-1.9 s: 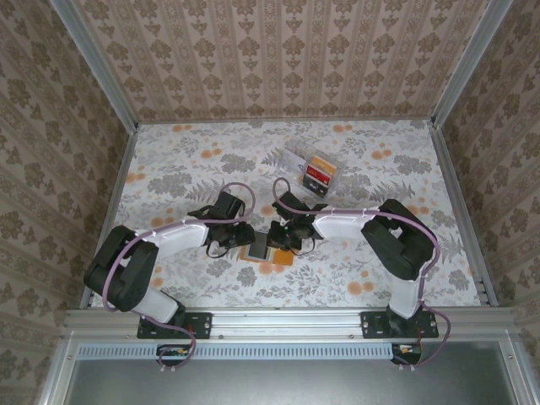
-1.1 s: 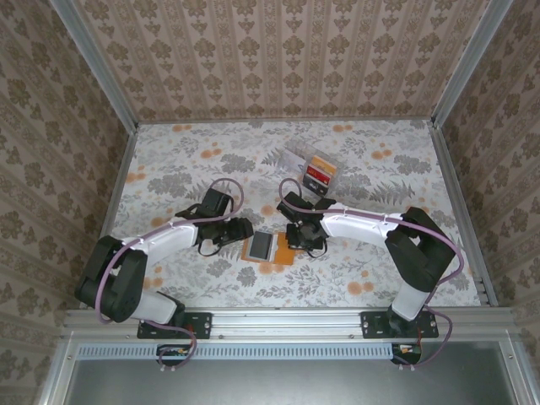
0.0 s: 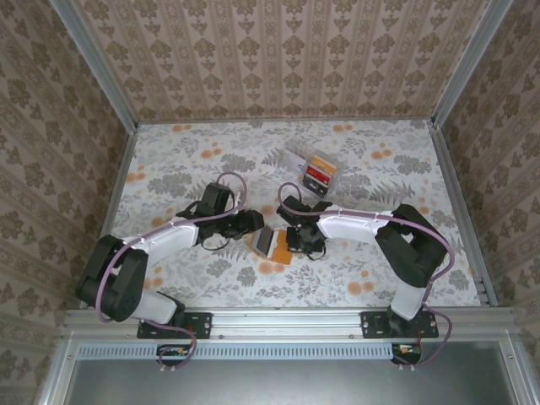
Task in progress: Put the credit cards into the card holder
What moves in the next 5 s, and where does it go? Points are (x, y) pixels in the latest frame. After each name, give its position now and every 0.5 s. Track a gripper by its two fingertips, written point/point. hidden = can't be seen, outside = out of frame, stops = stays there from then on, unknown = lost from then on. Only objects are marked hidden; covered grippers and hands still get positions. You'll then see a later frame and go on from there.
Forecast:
orange card holder: (271, 245) (278, 245) (284, 246) (289, 246) stops
robot's left gripper: (255, 229)/(264, 225) (273, 237)/(281, 233) (280, 238)/(286, 235) (282, 241)/(286, 239) (271, 241)/(281, 238) (275, 245)/(283, 243) stops
robot's right gripper: (296, 249)/(300, 250) (301, 246)/(305, 247) (301, 236)/(303, 236) (296, 239)/(297, 240) (296, 241)/(298, 241) (293, 240)/(297, 240) (302, 234)/(312, 234) (305, 243)/(311, 243) (308, 243)/(308, 243) (298, 240)/(299, 240) (293, 245)/(294, 245)

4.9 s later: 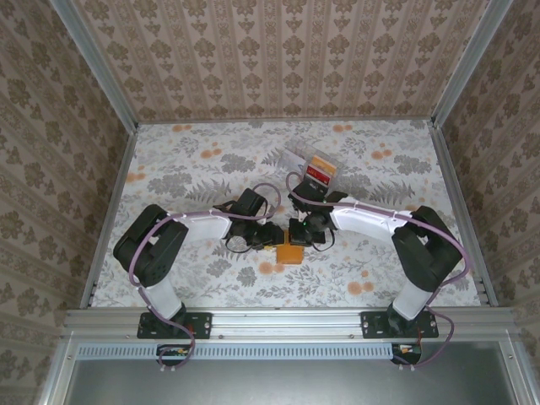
robot's left gripper: (276, 245)/(283, 243) (276, 245)/(283, 243) (276, 245)/(283, 244) (276, 245)/(283, 244) (276, 246)/(283, 244) (276, 245)/(283, 243) (277, 246)/(284, 244) (277, 245)/(284, 243) (269, 243)/(278, 240) (248, 235)/(258, 231) (247, 235)/(256, 230)
robot's right gripper: (294, 244)/(294, 244) (291, 244)/(291, 244) (290, 245)/(290, 245) (285, 234)/(291, 235) (302, 241)/(303, 241) (298, 241)/(299, 241) (296, 244)/(297, 244) (296, 241)/(300, 241) (291, 238)/(301, 238) (292, 241)/(301, 240) (297, 242)/(301, 241)

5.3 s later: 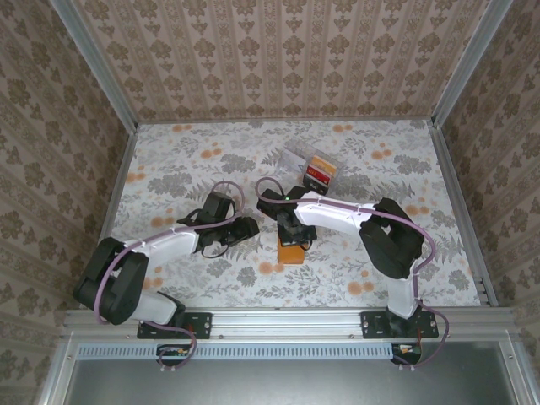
robot's left gripper: (247, 235)/(257, 231) (258, 239)/(268, 235) (269, 242)/(277, 239) (273, 241)/(279, 239) (274, 241)/(279, 239) (270, 239)/(276, 236) (260, 228)/(268, 226) (236, 219)/(248, 215) (174, 206)/(202, 197) (142, 209)/(172, 199) (160, 201)/(189, 199)
robot's right gripper: (300, 241)/(300, 241) (297, 238)/(298, 238) (293, 242)/(294, 242) (290, 242)/(291, 242) (288, 244)/(289, 244) (286, 236)/(296, 238) (330, 205)/(349, 211) (357, 200)/(381, 203) (363, 193)/(390, 193) (362, 198)/(391, 198) (365, 187)/(395, 189)

